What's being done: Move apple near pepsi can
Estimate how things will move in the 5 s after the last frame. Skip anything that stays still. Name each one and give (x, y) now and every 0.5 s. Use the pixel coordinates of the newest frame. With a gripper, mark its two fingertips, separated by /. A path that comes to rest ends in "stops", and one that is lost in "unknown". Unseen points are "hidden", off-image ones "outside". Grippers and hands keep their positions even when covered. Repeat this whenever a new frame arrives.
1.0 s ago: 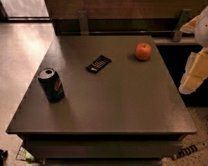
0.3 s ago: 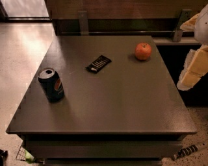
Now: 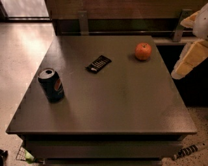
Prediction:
red apple: (143, 52) (143, 52) (143, 52) (143, 52) (143, 52) (143, 52) (143, 51) (143, 51) (141, 51) (140, 44) (139, 42)
robot gripper: (174, 76)/(181, 23) (158, 61)/(176, 26) (147, 56)/(170, 31) (138, 56)/(163, 37) (133, 57)/(156, 41) (130, 56)/(149, 42) (130, 54)/(142, 43) (130, 52)/(138, 44) (130, 52)/(136, 44) (130, 47)/(135, 37) (128, 45)/(134, 35)

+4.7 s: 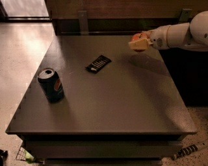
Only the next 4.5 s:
red apple: (140, 42) (139, 42) (131, 50) (118, 64) (100, 78) (90, 83) (85, 86) (82, 88) (81, 89) (80, 89)
robot gripper: (129, 45)/(135, 35) (127, 45)/(133, 35) (119, 55)/(126, 42) (105, 71)/(114, 54) (88, 89)/(94, 68) (80, 93)/(84, 73) (75, 96)/(78, 77) (73, 98)/(75, 80) (72, 98)/(74, 80) (71, 99)/(73, 80)

